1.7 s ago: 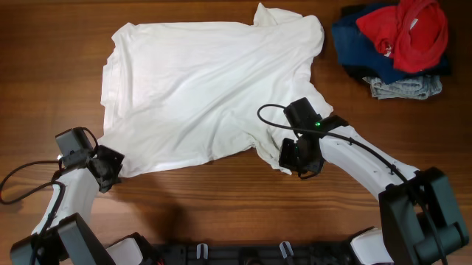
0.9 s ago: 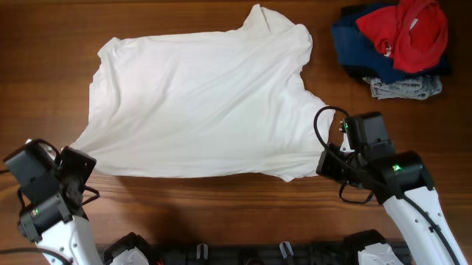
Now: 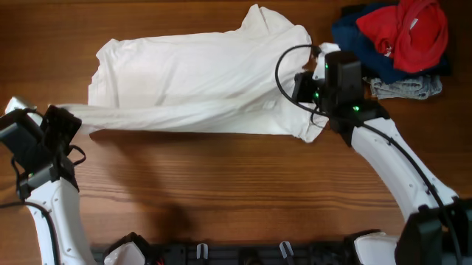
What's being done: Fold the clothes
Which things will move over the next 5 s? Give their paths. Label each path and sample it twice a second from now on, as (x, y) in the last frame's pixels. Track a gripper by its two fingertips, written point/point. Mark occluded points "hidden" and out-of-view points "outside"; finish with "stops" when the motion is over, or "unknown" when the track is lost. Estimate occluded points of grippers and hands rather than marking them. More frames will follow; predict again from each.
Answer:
white t-shirt: (210, 82) (211, 82) (211, 81) (211, 81) (210, 81) (209, 81) (207, 82) (196, 87) stops
robot's left gripper: (64, 110)/(64, 110) (81, 91)/(81, 91) (76, 97)/(92, 78) (91, 139)/(112, 112) (89, 139)/(110, 116) (90, 131)/(102, 121) (91, 132)/(91, 131) (71, 144)/(71, 144) (72, 143)/(72, 143) (74, 147)/(74, 147) (66, 156)/(84, 138)
robot's right gripper: (297, 76)/(297, 76) (294, 69)/(295, 69) (279, 65)/(304, 67) (283, 97)/(316, 98) (285, 114)/(317, 114) (284, 112)/(316, 112) (284, 112)/(316, 112) (289, 116)/(312, 114) (291, 118)/(293, 118) (306, 104)/(306, 104) (295, 93)/(318, 91)

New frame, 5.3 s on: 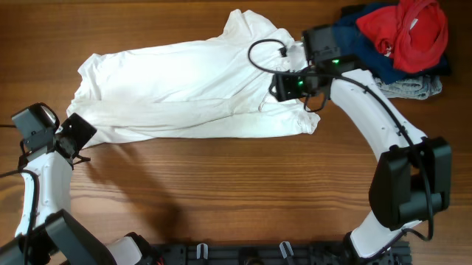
white t-shirt: (196, 88) (196, 88) (196, 88) (196, 88) (206, 93) (218, 99) stops
robot's left gripper: (66, 148)/(86, 126) (102, 124)/(127, 108) (102, 124)/(129, 107) (102, 124)/(131, 107) (102, 125)/(131, 108) (106, 135)/(135, 117) (98, 59)/(132, 49) (95, 55)/(129, 50) (83, 62)/(114, 58) (107, 62)/(108, 62) (109, 46)/(109, 46)
robot's right gripper: (271, 90)/(291, 86) (254, 106)/(274, 101) (249, 94)/(269, 89) (246, 102)/(267, 97) (268, 128)/(297, 126) (284, 145)/(316, 145) (269, 73)/(304, 64) (263, 67)/(297, 56) (261, 70)/(293, 58) (261, 66)/(292, 55) (274, 32)/(301, 25)

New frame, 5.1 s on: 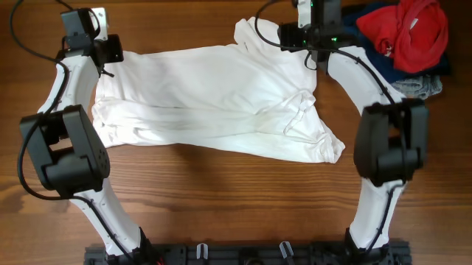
robot's left gripper: (112, 46)/(112, 46) (117, 49)/(117, 49) (117, 48)/(117, 48) (112, 45)/(112, 45) (112, 46)/(112, 46) (112, 45)/(112, 45) (100, 39)/(100, 39) (108, 49)/(139, 47) (125, 54)/(134, 53) (121, 58)/(130, 58) (118, 58)/(118, 58)
robot's right gripper: (279, 32)/(305, 25) (286, 42)/(304, 40) (296, 35)/(296, 35) (292, 25)/(304, 24) (285, 45)/(299, 44) (295, 47)/(295, 47) (307, 29)/(308, 29) (306, 28)/(307, 28) (306, 28)/(307, 28) (305, 29)/(308, 29) (300, 36)/(306, 35)

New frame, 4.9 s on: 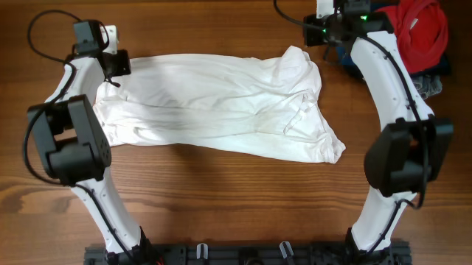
white t-shirt: (217, 104) (217, 104) (217, 104) (217, 104) (219, 110) (223, 122) (225, 127) (225, 127) (225, 127) (225, 127) (211, 125)
robot's left gripper: (122, 63)/(122, 63) (115, 55)/(115, 55) (115, 55)/(115, 55) (115, 53)/(115, 53) (112, 65)/(113, 65) (106, 98)/(106, 98) (94, 124)/(127, 115) (80, 120)/(112, 107) (95, 130)/(124, 121) (102, 124)/(115, 120) (105, 127)/(106, 127)
robot's right gripper: (304, 29)/(307, 28) (287, 56)/(299, 54) (286, 48)/(301, 46) (295, 50)/(295, 50) (307, 59)/(307, 59) (312, 91)/(313, 91) (306, 109)/(328, 110) (304, 107)/(326, 107) (302, 107)/(327, 106) (302, 105)/(327, 105) (294, 103)/(315, 104)

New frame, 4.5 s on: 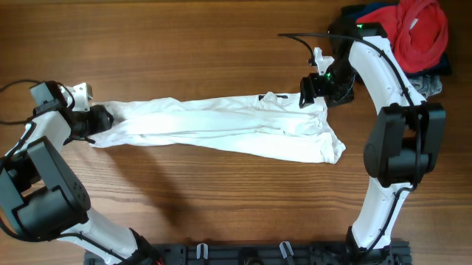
white t-shirt: (225, 127) (211, 125) (198, 124) (219, 124) (233, 124) (235, 125) (235, 125) (234, 125) (242, 124) (263, 123) (255, 121)
robot's left gripper: (102, 124)/(115, 120) (105, 127)/(106, 127) (72, 102)/(72, 102) (157, 91)/(158, 91) (202, 103)/(216, 109) (183, 98)/(213, 107) (131, 91)/(163, 88) (131, 92)/(163, 89) (131, 92)/(163, 89) (128, 93)/(160, 90) (127, 93)/(160, 90)
robot's right gripper: (302, 105)/(327, 105) (294, 103)/(315, 104) (271, 97)/(271, 97) (290, 84)/(291, 84) (305, 78)/(305, 78) (300, 87)/(305, 89) (289, 126)/(306, 129) (284, 131)/(306, 131) (286, 131)/(286, 131) (332, 126)/(332, 127) (272, 103)/(273, 103)

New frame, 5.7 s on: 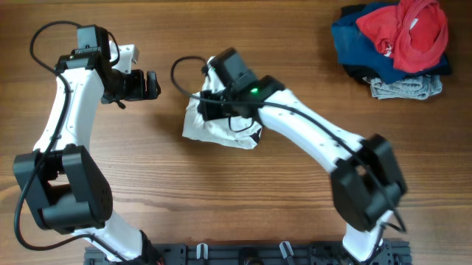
white t-shirt: (223, 120) (221, 119) (221, 119) (218, 123) (212, 140) (211, 140) (208, 131) (201, 117) (205, 117) (222, 107) (232, 102)
robot's left gripper: (127, 93)/(160, 90) (127, 92)/(160, 90) (126, 88)/(159, 86) (100, 92)/(133, 84) stops
robot's right gripper: (198, 112)/(199, 112) (210, 123)/(229, 117) (218, 139)/(232, 131) (202, 144)/(203, 144) (177, 162)/(194, 143) (201, 97)/(216, 87) (197, 89)/(197, 89) (161, 82)/(188, 65) (209, 104)/(211, 103) (225, 133)/(226, 133) (270, 97)/(293, 91)

